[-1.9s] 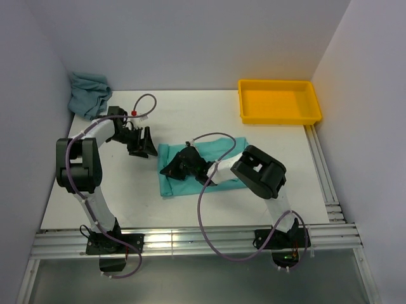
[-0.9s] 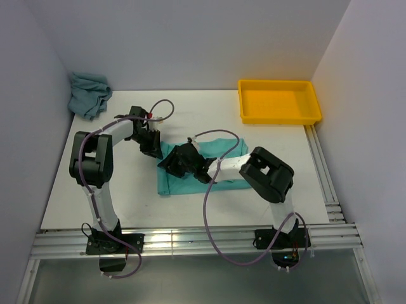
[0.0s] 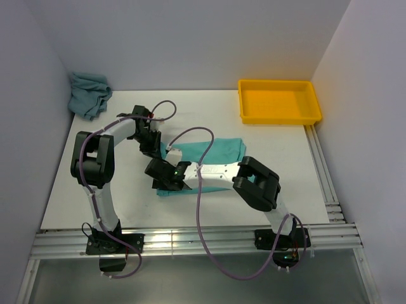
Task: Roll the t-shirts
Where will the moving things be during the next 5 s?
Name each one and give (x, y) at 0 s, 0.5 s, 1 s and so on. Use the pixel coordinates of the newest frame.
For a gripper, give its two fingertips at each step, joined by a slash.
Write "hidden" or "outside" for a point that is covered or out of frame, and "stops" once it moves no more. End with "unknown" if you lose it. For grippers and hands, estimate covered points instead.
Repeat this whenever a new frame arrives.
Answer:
robot's left gripper: (159, 159)/(161, 159) (158, 158)/(163, 158) (157, 148)/(165, 146) (156, 166)/(163, 164) (161, 164)/(167, 163) stops
robot's right gripper: (157, 184)/(168, 185) (163, 188)/(166, 188) (169, 189)/(170, 189) (166, 187)/(167, 187) (165, 185)/(169, 188) (164, 191)/(169, 192) (156, 195)/(166, 196) (148, 172)/(157, 173) (162, 169)/(170, 169) (162, 170)/(171, 170) (166, 174)/(172, 174)

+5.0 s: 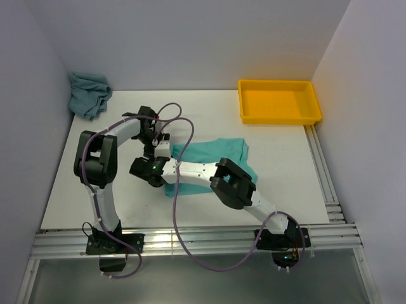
turquoise t-shirt: (207, 167) (205, 168) (204, 168) (203, 169) (202, 169) (202, 168) (202, 169) (202, 169) (201, 170) stops
robot's left gripper: (159, 162)/(169, 161) (159, 142)/(169, 141) (153, 158)/(162, 157) (161, 162)/(168, 160) (162, 159)/(169, 158) (162, 159)/(169, 159) (161, 158)/(170, 158) (159, 152)/(168, 151) (163, 162)/(169, 160) stops
robot's right gripper: (166, 174)/(172, 174) (166, 176)/(169, 176) (165, 172)/(166, 173) (165, 173)/(166, 174) (161, 168)/(168, 172) (160, 181)/(171, 183) (166, 187)/(170, 188) (169, 187)/(171, 187) (165, 187)/(166, 188) (158, 185)/(166, 189) (157, 183)/(168, 185)

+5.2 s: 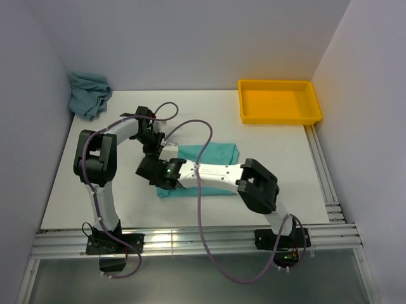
robot's left gripper: (162, 161)/(166, 161) (161, 161)/(165, 160) (160, 160)/(165, 160) (160, 160)/(166, 160) (160, 159)/(168, 158) (155, 148)/(164, 146) (154, 163)/(161, 161) (158, 162)/(158, 162) stops
robot's right gripper: (157, 178)/(167, 179) (159, 170)/(168, 170) (159, 170)/(168, 170) (158, 175)/(167, 175) (162, 176)/(165, 177) (162, 176)/(164, 177) (156, 177)/(158, 179) (153, 175)/(161, 179) (151, 179)/(163, 181) (155, 182)/(166, 182) (156, 186)/(168, 185)

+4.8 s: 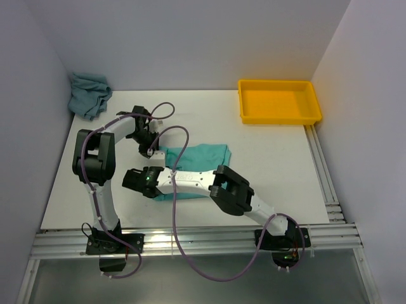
robot's left gripper: (159, 161)/(160, 161) (159, 161)/(160, 161) (160, 160)/(160, 160) (160, 160)/(161, 160) (158, 150)/(167, 149) (147, 152)/(153, 150) (154, 164)/(159, 161) (163, 164)/(165, 163) (164, 162)/(164, 162) (161, 162)/(161, 162) (158, 158)/(158, 158)
robot's right gripper: (156, 185)/(167, 185) (154, 185)/(166, 184) (150, 183)/(162, 182) (156, 189)/(162, 188) (160, 188)/(163, 188) (159, 188)/(160, 189) (158, 189)/(159, 190) (157, 190)/(158, 191) (162, 192)/(166, 195) (167, 193)/(170, 194) (150, 176)/(160, 176)

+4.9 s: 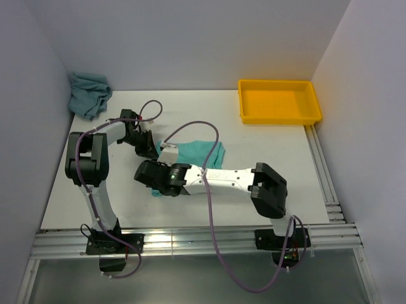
robot's left gripper: (158, 158)/(158, 158) (158, 158)/(158, 158) (157, 157)/(157, 157) (156, 157)/(156, 157) (154, 157)/(157, 157) (147, 143)/(155, 141) (146, 150)/(153, 148) (159, 160)/(164, 158) (160, 159)/(160, 159) stops
robot's right gripper: (153, 179)/(162, 180) (157, 175)/(165, 175) (150, 175)/(159, 174) (150, 180)/(160, 179) (153, 183)/(161, 182) (155, 184)/(158, 184) (156, 184)/(158, 185) (155, 185)/(156, 186) (153, 182)/(159, 186) (147, 179)/(159, 182) (147, 179)/(157, 179)

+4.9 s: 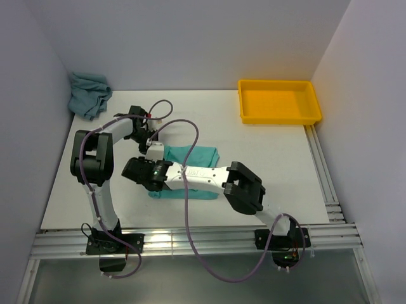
robot's left gripper: (160, 159)/(160, 159) (160, 158)/(160, 158) (157, 157)/(161, 157) (157, 146)/(166, 145) (152, 152)/(159, 150) (160, 160)/(165, 157) (168, 160)/(168, 160) (162, 157)/(162, 157) stops
robot's right gripper: (144, 176)/(155, 176) (149, 181)/(160, 180) (152, 185)/(161, 185) (158, 188)/(161, 188) (160, 187)/(162, 188) (159, 188)/(160, 189) (160, 188)/(161, 189) (157, 187)/(163, 191) (160, 190)/(164, 191) (145, 179)/(154, 180) (152, 171)/(160, 171)

